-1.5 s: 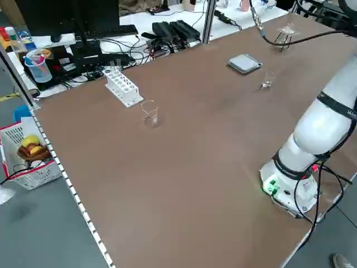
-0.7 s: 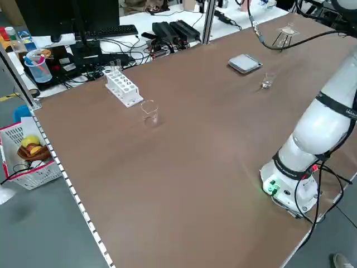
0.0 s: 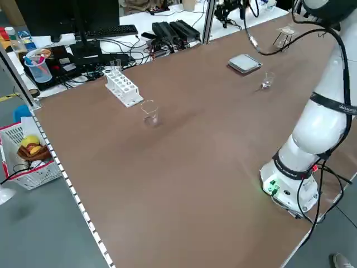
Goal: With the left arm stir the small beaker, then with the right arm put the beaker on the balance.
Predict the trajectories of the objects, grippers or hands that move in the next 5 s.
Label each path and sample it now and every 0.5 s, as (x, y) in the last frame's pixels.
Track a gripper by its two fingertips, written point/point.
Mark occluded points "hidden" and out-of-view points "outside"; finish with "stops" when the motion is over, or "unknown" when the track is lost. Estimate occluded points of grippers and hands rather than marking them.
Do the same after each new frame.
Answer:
left gripper: (225, 28)/(229, 23) (233, 41)/(237, 37) (242, 54)/(245, 50) (249, 59)/(255, 55) (256, 64)/(264, 60) (260, 68)/(269, 62) (263, 71)/(272, 64) (263, 71)/(272, 65) (263, 71)/(271, 66) stops

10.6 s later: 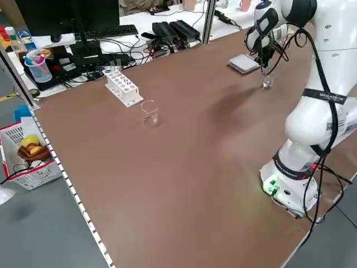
glass stirring rod: (266, 76) (266, 75) (267, 74) (268, 72) (269, 70) (270, 69) (270, 70) (271, 71) (271, 72) stops
left gripper: (263, 68)/(266, 67) (264, 66)/(267, 65) (266, 64)/(268, 64) (268, 62)/(271, 62) (270, 61)/(273, 60) (271, 59)/(274, 59) (272, 60)/(275, 60) (273, 61)/(276, 61) (273, 62)/(276, 63) stops

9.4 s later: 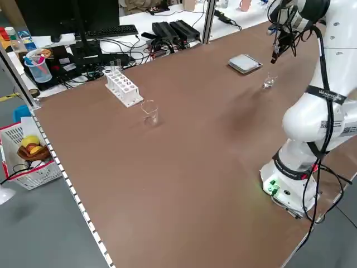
glass stirring rod: (271, 74) (271, 71) (272, 68) (274, 62) (268, 52) (246, 42) (217, 47) (185, 56) (153, 65) (149, 75) (145, 85)
left gripper: (271, 63)/(274, 64) (272, 60)/(275, 61) (272, 57)/(275, 58) (274, 51)/(277, 52) (266, 41)/(270, 42) (245, 30)/(248, 31) (214, 35)/(217, 36) (182, 44)/(185, 44) (149, 53)/(152, 52) (144, 64)/(147, 63) (139, 75)/(142, 74)

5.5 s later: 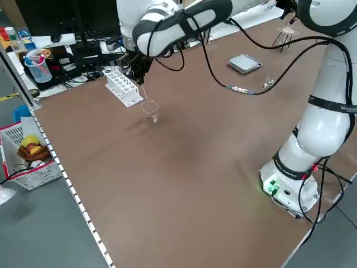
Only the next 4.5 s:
glass stirring rod: (146, 95) (147, 103) (148, 108) (149, 109) (149, 110) stops
left gripper: (139, 85)/(143, 84) (141, 92)/(145, 91) (143, 98)/(146, 97) (143, 99)/(146, 98) (143, 100)/(147, 99) (141, 95)/(149, 92) (139, 88)/(152, 81) (137, 80)/(155, 69) (151, 53)/(170, 44) (169, 21)/(189, 16)
right gripper: (281, 18)/(291, 23) (281, 26)/(293, 32) (280, 34)/(294, 39) (280, 41)/(295, 47) (280, 49)/(296, 54) (279, 55)/(295, 61) (277, 62)/(293, 68) (276, 68)/(291, 75) (275, 72)/(290, 79) (273, 76)/(288, 83)

